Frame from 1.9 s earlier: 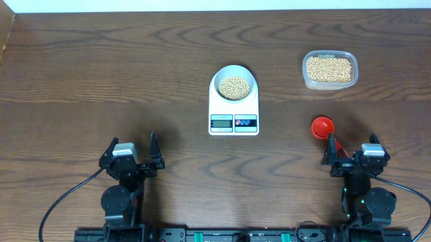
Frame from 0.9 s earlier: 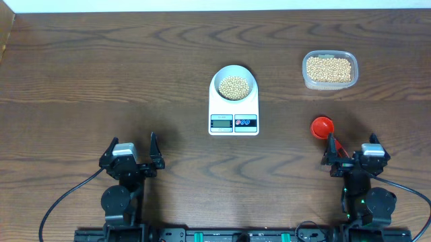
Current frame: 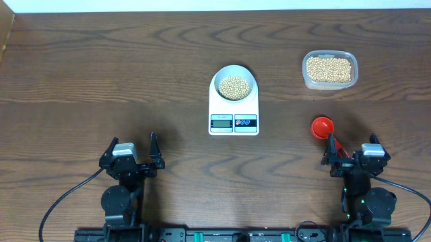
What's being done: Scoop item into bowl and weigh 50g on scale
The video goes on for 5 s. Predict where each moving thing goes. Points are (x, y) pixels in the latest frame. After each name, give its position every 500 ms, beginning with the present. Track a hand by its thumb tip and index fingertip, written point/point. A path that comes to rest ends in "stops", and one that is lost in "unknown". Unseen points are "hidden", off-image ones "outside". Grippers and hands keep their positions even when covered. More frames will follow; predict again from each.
light blue bowl: (234, 84) (234, 84) (234, 84) (234, 84) (234, 84) (235, 85) (270, 56) (332, 43) (354, 51) (346, 52) (313, 41)
human hand: outside outside outside (329, 191)/(328, 171) (270, 115)/(280, 107) (245, 90)/(258, 83) (278, 67)/(286, 63) (333, 54)/(341, 54) (353, 60)/(368, 59) (343, 65)/(363, 53) (317, 50)/(337, 34)

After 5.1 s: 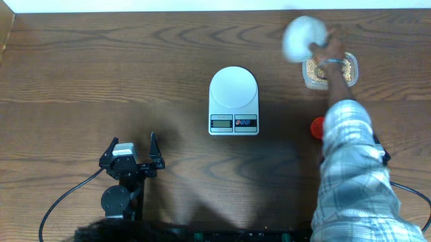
light blue bowl: (305, 39) (242, 77) (237, 80) stops
red measuring scoop: (329, 136) (329, 136) (329, 136) (317, 137) (262, 144) (206, 151) (179, 122) stops
human hand: (312, 46)/(331, 30) (256, 83)/(265, 74) (266, 86)/(276, 83) (306, 110)/(325, 110) (256, 134)/(265, 124) (205, 158)/(205, 138) (181, 125)/(180, 108) (191, 115)/(188, 105) (195, 125)/(192, 112) (206, 119)/(204, 106) (238, 78)/(253, 53)

